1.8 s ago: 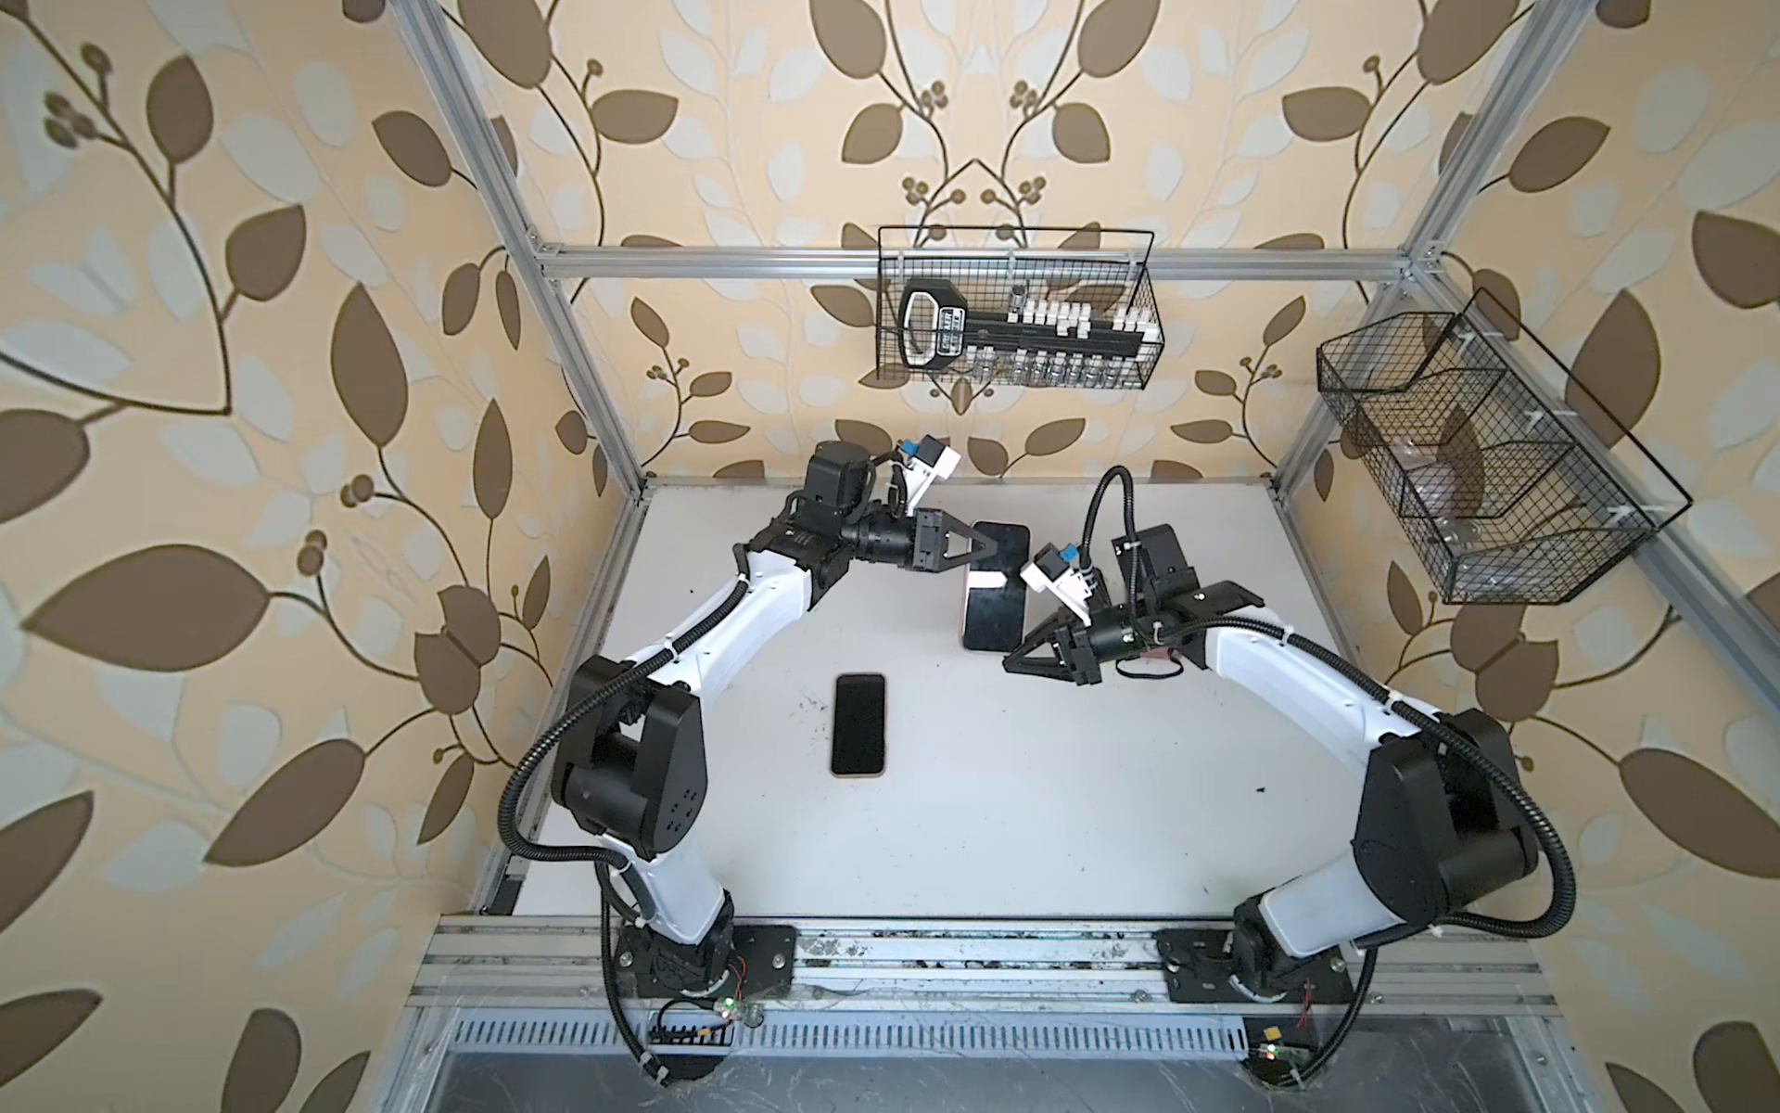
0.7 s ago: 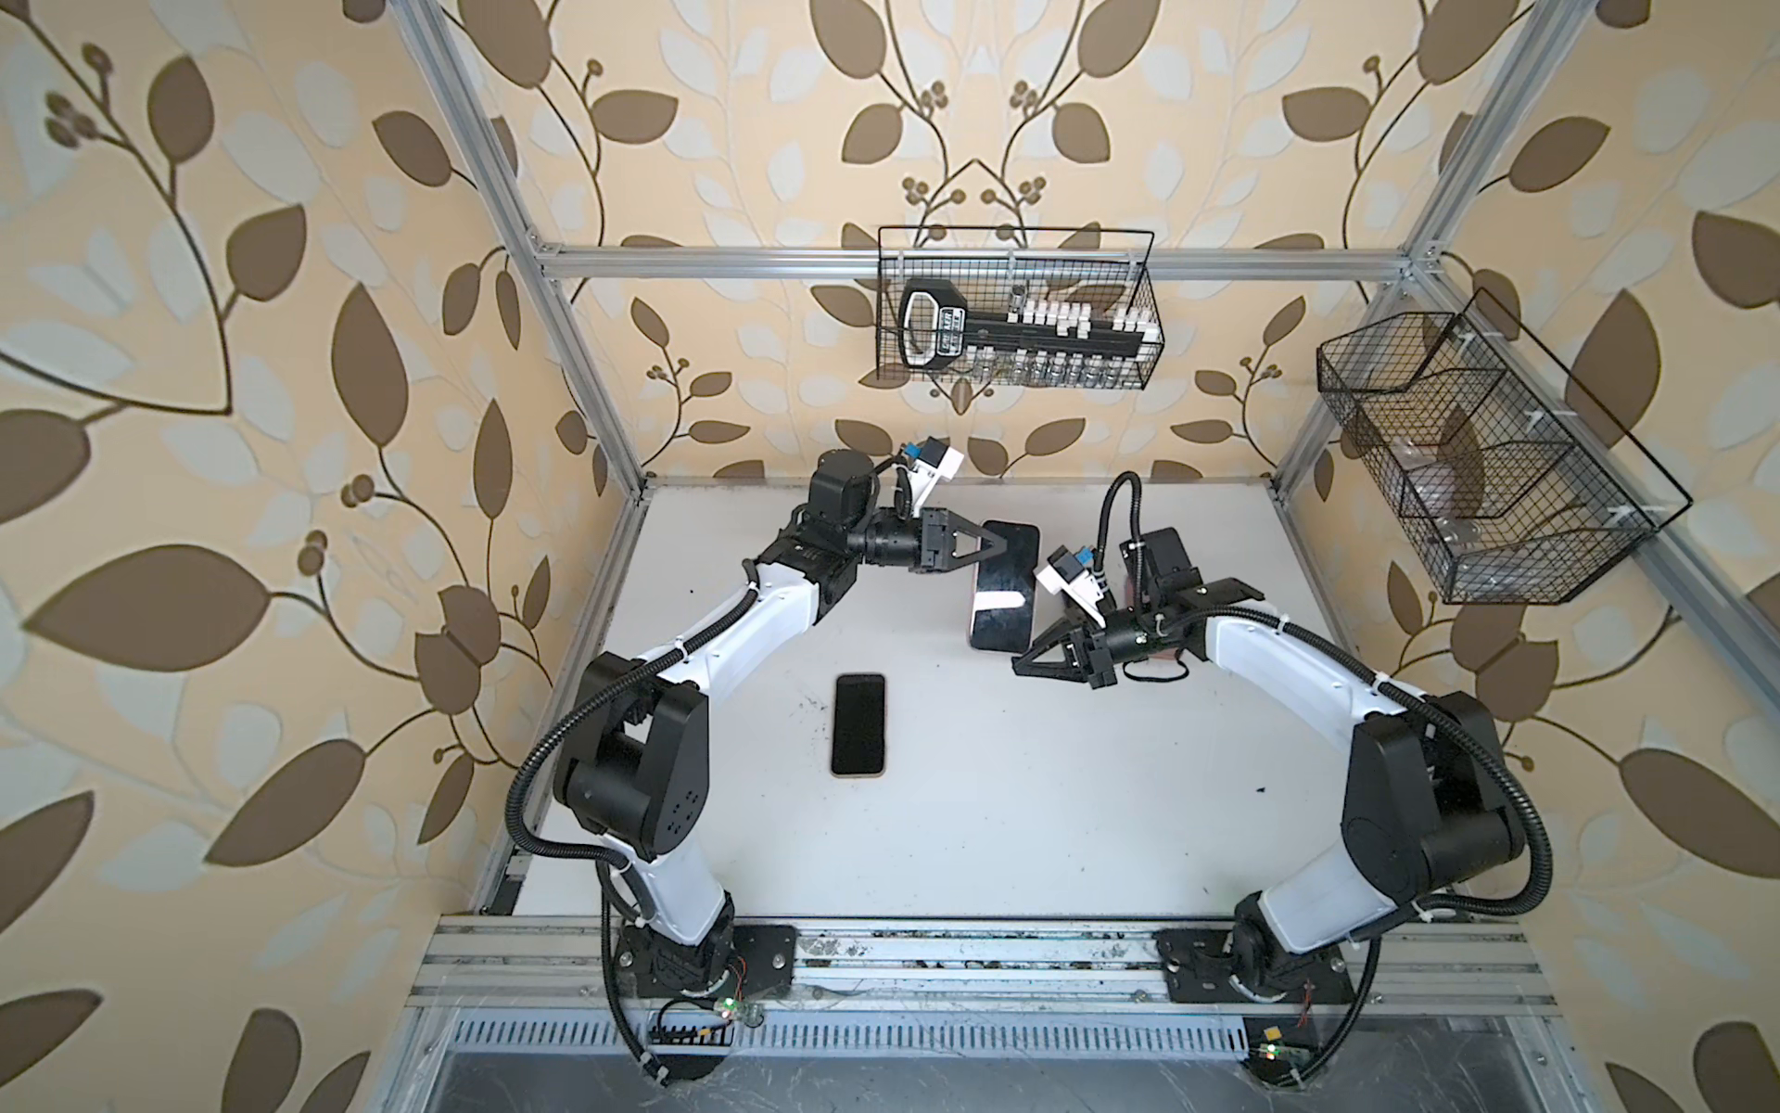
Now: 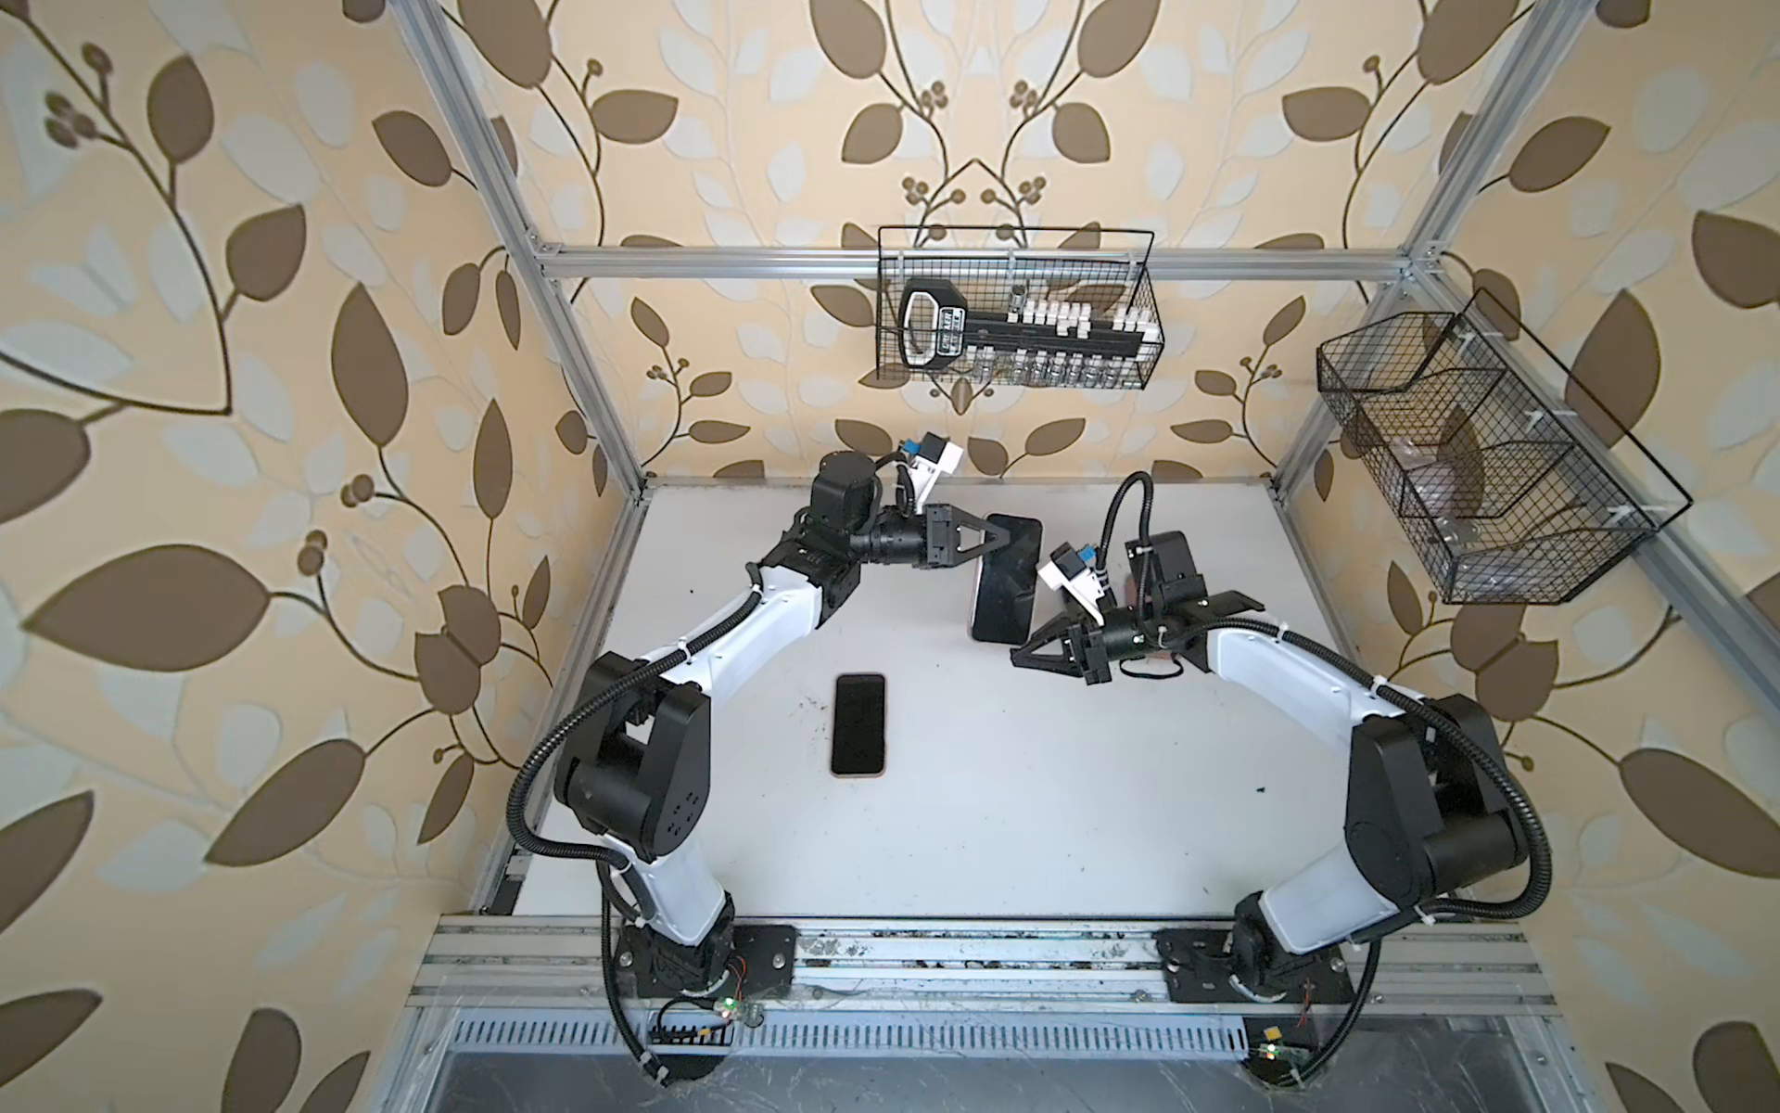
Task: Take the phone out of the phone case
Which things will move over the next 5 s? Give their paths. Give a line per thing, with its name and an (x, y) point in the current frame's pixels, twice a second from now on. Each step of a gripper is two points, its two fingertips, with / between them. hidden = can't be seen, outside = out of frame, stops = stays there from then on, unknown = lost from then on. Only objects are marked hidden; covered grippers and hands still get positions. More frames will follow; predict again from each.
black smartphone: (1007, 579) (1013, 571) (1023, 576) (991, 568) (955, 572) (940, 569) (977, 581) (987, 580) (994, 577) stops
pink phone case: (1007, 579) (1013, 571) (1023, 576) (991, 569) (955, 575) (940, 571) (977, 584) (987, 582) (994, 580) stops
robot's left gripper: (1009, 539)/(1011, 538) (1010, 530)/(1012, 528) (1022, 540)/(1024, 538) (971, 521)/(974, 518) (923, 543)/(925, 538) (904, 544)/(905, 539) (943, 559)/(943, 554) (956, 555)/(956, 551) stops
robot's right gripper: (1013, 657)/(1013, 655) (1014, 644)/(1014, 643) (1028, 655)/(1030, 647) (1039, 654)/(1042, 643) (1045, 650)/(1060, 629) (1052, 627)/(1074, 617) (1046, 635)/(1059, 642) (1047, 626)/(1058, 635) stops

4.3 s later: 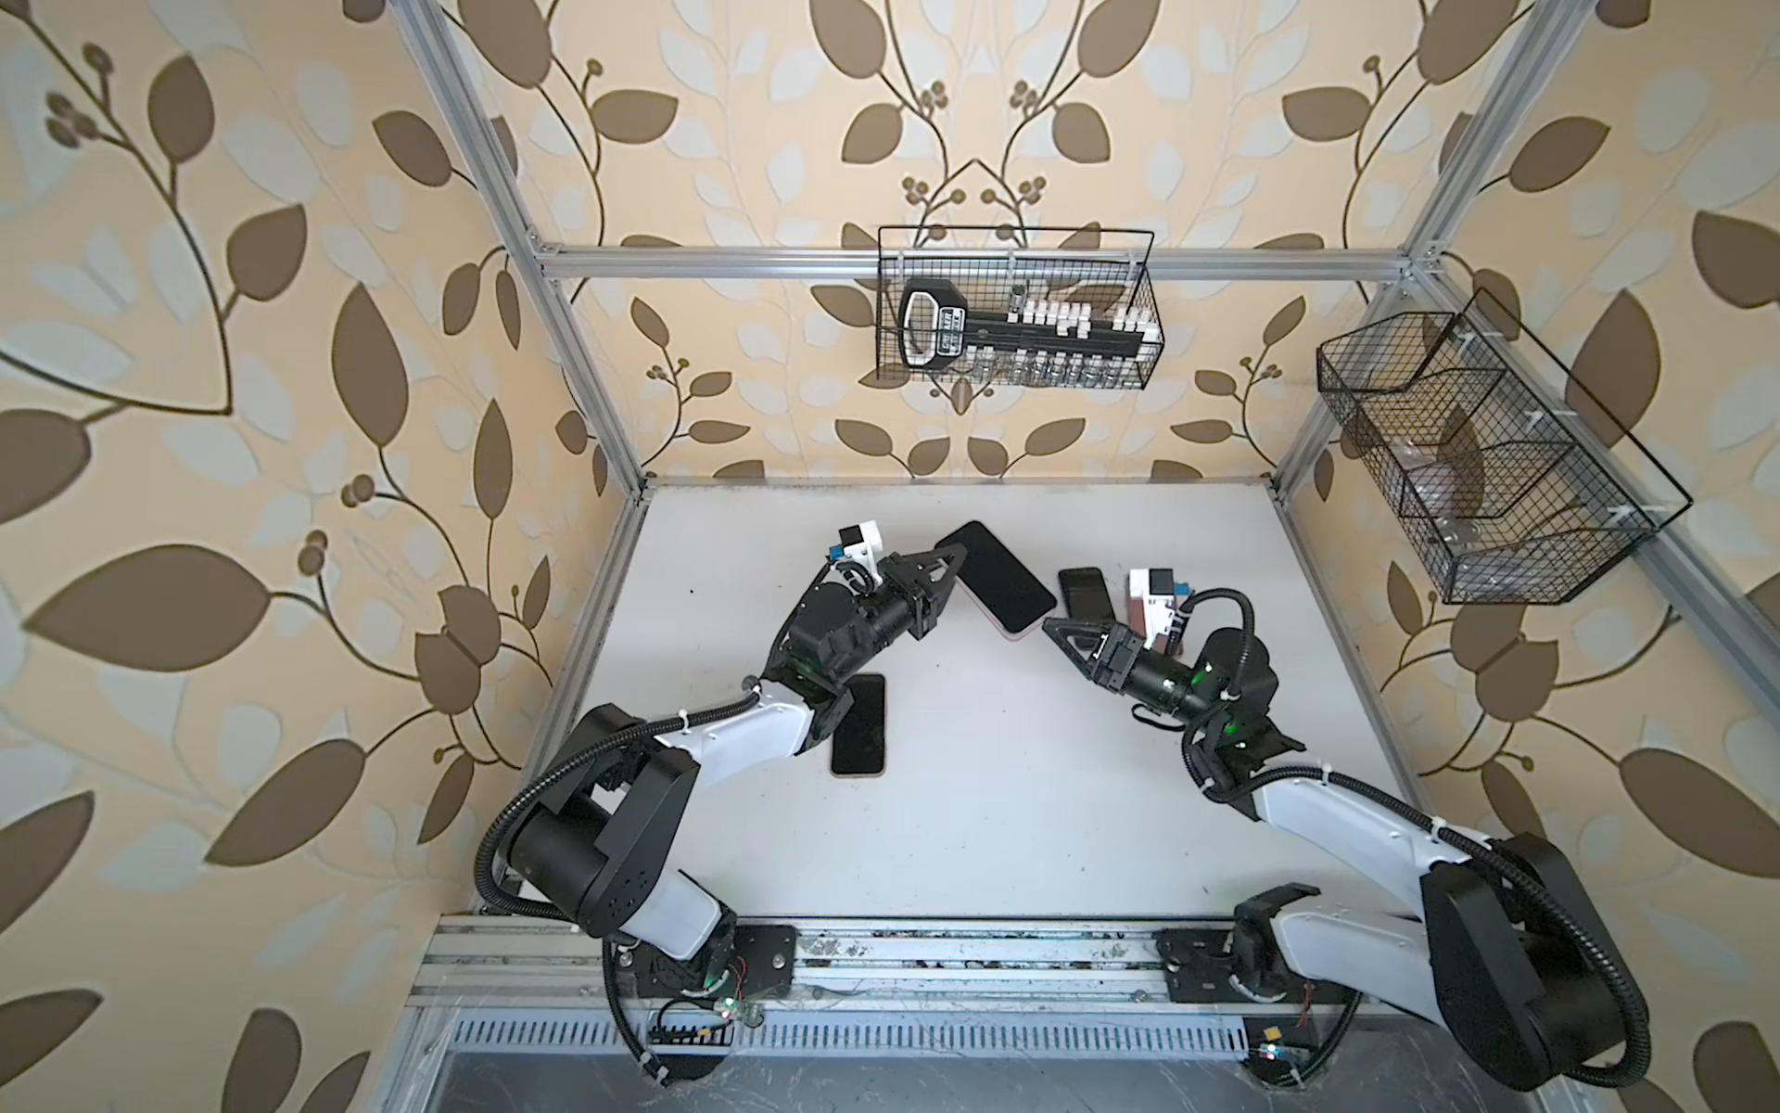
black smartphone: (996, 576) (1000, 572) (1004, 568) (1006, 564) (1015, 572) (1023, 575) (1027, 571) stops
pink phone case: (996, 579) (1000, 575) (1004, 570) (1006, 566) (1015, 575) (1023, 578) (1027, 574) stops
robot's right gripper: (1046, 623)/(1057, 633) (1049, 619)/(1060, 629) (1055, 613)/(1062, 623) (1059, 605)/(1059, 618) (1063, 597)/(1061, 613) (1060, 599)/(1058, 613) (1063, 599)/(1061, 608) (1064, 602)/(1062, 608) (1063, 605)/(1063, 607) (1066, 605)/(1066, 607) (1076, 599)/(1075, 601)

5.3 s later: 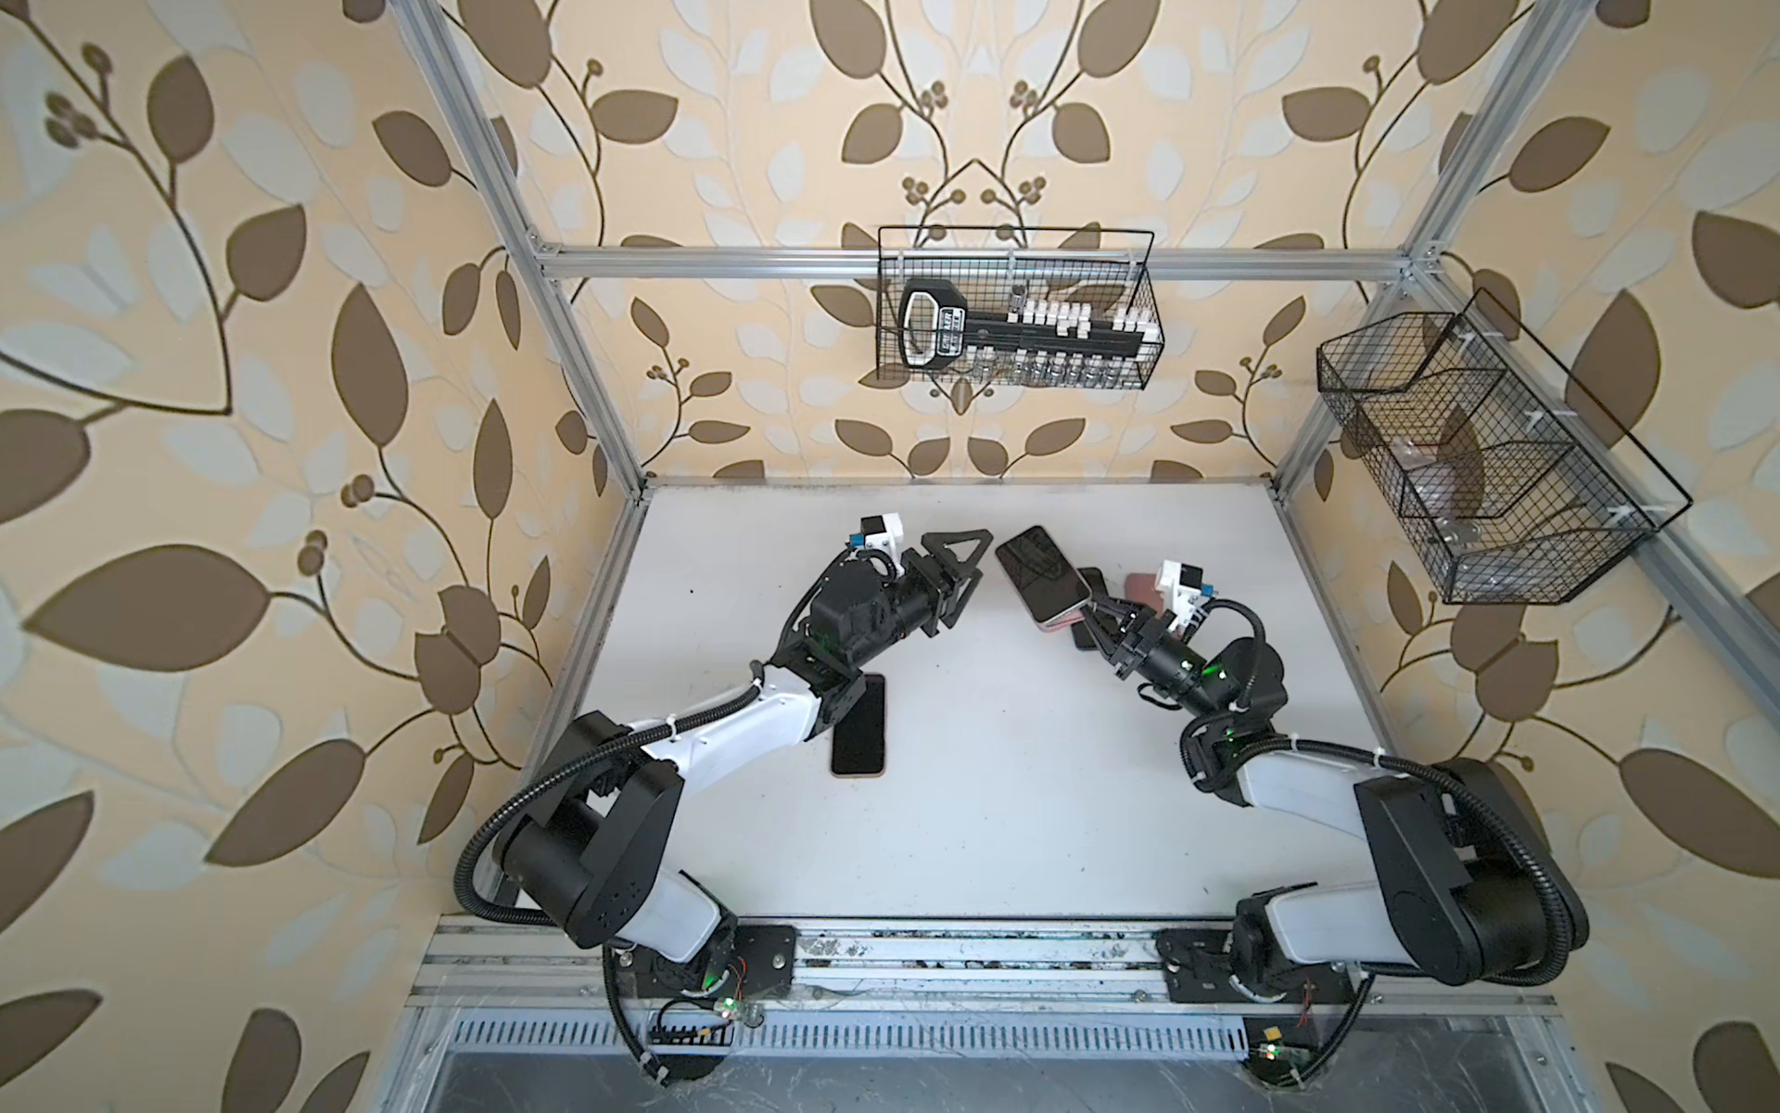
robot's left gripper: (978, 570)/(988, 536) (995, 600)/(1012, 550) (1026, 629)/(1042, 572) (1040, 624)/(1054, 565) (1046, 622)/(1060, 564) (1047, 624)/(1061, 565) (1046, 622)/(1063, 564) (1048, 617)/(1066, 564) (1055, 609)/(1065, 580) (1060, 602)/(1064, 586) (1063, 596)/(1064, 591)

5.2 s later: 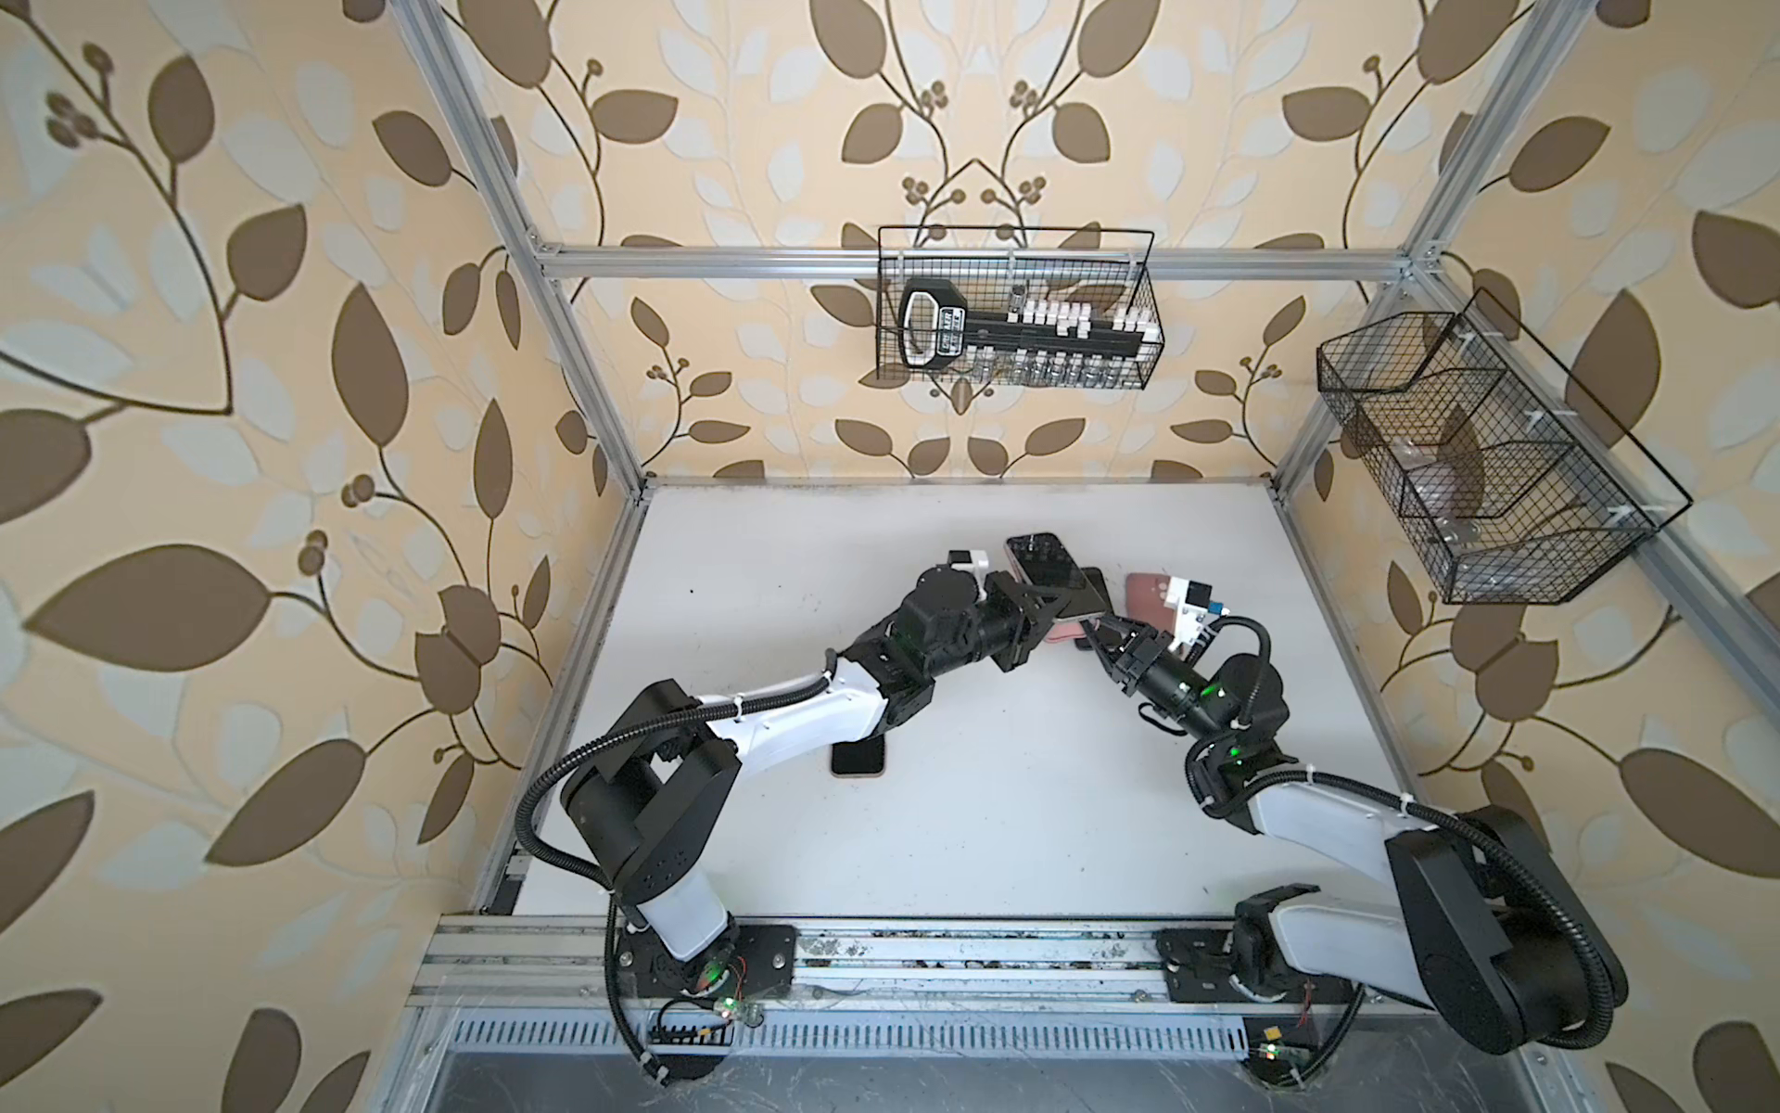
black smartphone: (1057, 579) (1056, 575) (1064, 567) (1058, 540) (1044, 539) (1007, 534) (981, 531) (976, 531) (976, 531) (981, 545) (998, 577)
pink phone case: (1054, 593) (1052, 593) (1056, 594) (1068, 602) (1104, 609) (1170, 623) (1212, 643) (1217, 659) stops
robot's left gripper: (1063, 596)/(1064, 591) (1062, 592)/(1063, 587) (1070, 592)/(1071, 587) (1071, 564)/(1072, 559) (1044, 555)/(1046, 551) (997, 556)/(999, 551) (988, 552)/(989, 547) (985, 555)/(986, 550) (985, 555)/(986, 550) (987, 562)/(989, 557) (1000, 597)/(1003, 594)
robot's right gripper: (1080, 613)/(1080, 615) (1077, 616)/(1077, 618) (1082, 619)/(1082, 621) (1094, 624)/(1095, 626) (1129, 630)/(1130, 632) (1201, 645)/(1203, 648) (1237, 674)/(1239, 677) (1239, 685)/(1241, 690) (1245, 685)/(1251, 696) (1266, 685)/(1275, 700) (1229, 651)/(1254, 675)

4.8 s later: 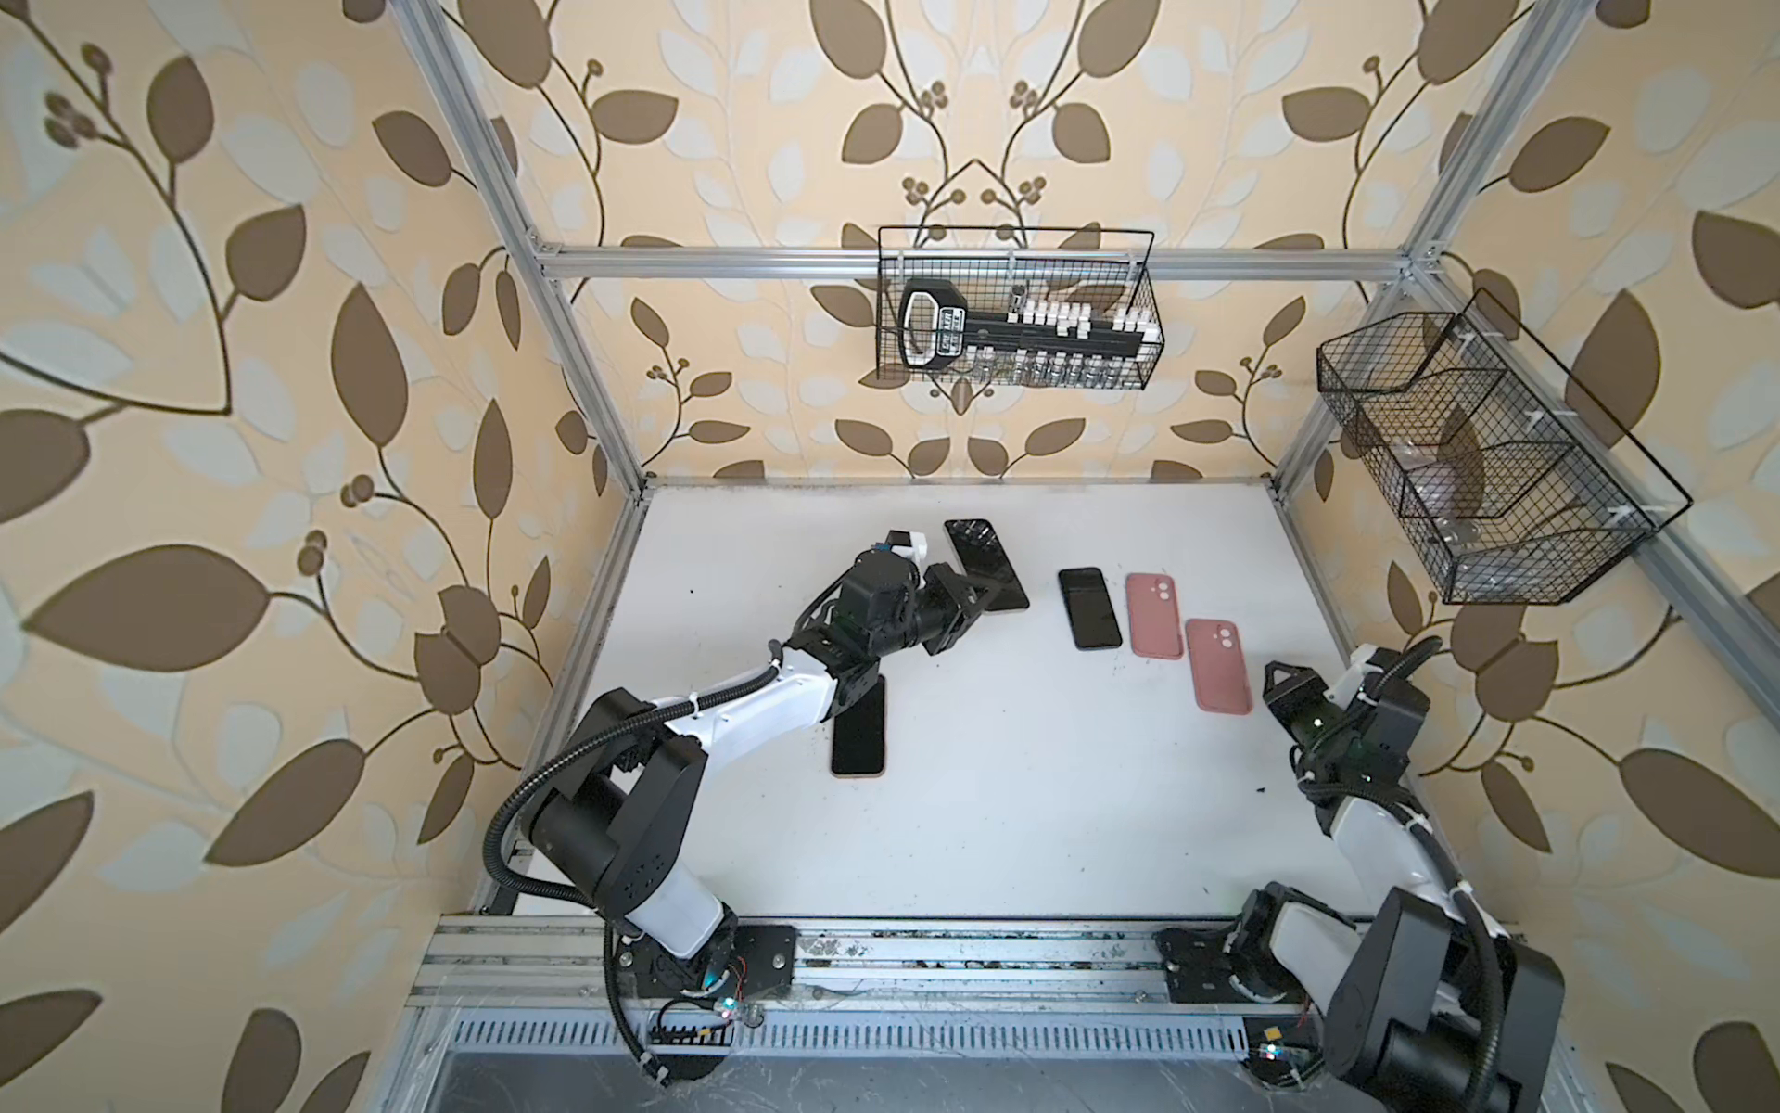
black smartphone: (987, 565) (1013, 595) (1040, 610) stops
robot's left gripper: (993, 590)/(995, 586) (1014, 622)/(1017, 619) (1048, 631)/(1051, 628) (1051, 632)/(1055, 629) (1045, 637)/(1048, 635) (1036, 634)/(1044, 628) (1035, 636)/(1044, 629) (1029, 642)/(1040, 635) (1023, 644)/(1039, 634) (1007, 645)/(1036, 628) (960, 640)/(1016, 618)
robot's right gripper: (1270, 665)/(1283, 681) (1181, 656)/(1217, 681) (1190, 664)/(1228, 687) (1201, 676)/(1236, 701) (1206, 677)/(1240, 703) (1205, 680)/(1238, 706) (1206, 679)/(1238, 705) (1207, 678)/(1240, 704) (1202, 679)/(1241, 710) (1187, 682)/(1231, 713) (1156, 662)/(1207, 682)

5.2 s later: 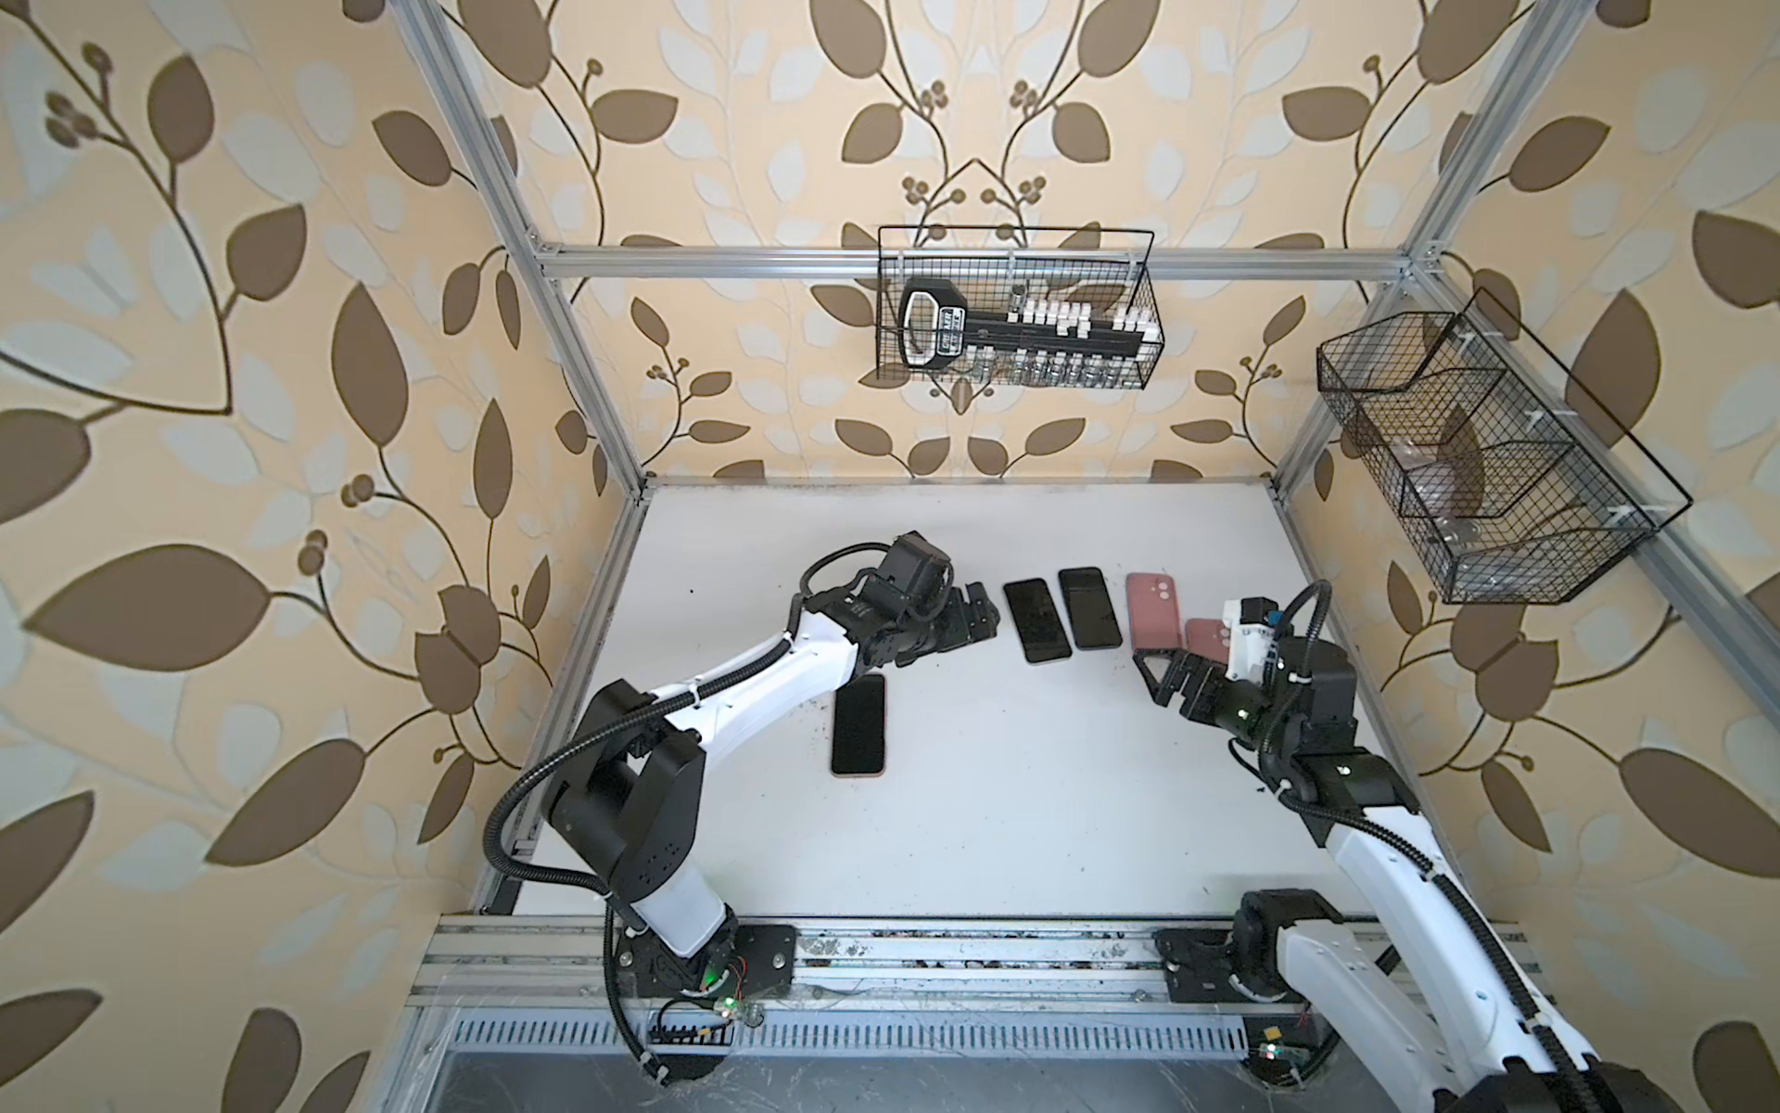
black phone in pale case: (859, 723) (859, 723) (859, 723) (859, 723) (859, 723) (859, 723) (863, 724) (920, 726) (951, 725) (982, 723) (982, 723)
robot's left gripper: (933, 638)/(995, 617) (846, 678)/(917, 658) (807, 706)/(879, 691) (824, 719)/(892, 716) (832, 721)/(896, 716) (834, 716)/(890, 713) (838, 717)/(888, 713) (898, 710)/(951, 708) (951, 713)/(1002, 710) (952, 712)/(1011, 707) (928, 674)/(998, 663)
robot's right gripper: (1137, 655)/(1190, 670) (1084, 667)/(1142, 672) (1062, 665)/(1120, 666) (1081, 663)/(1139, 668) (1090, 663)/(1147, 669) (1090, 667)/(1146, 674) (1091, 666)/(1147, 673) (1097, 664)/(1153, 673) (1121, 666)/(1176, 677) (1124, 673)/(1179, 685) (1086, 699)/(1147, 709)

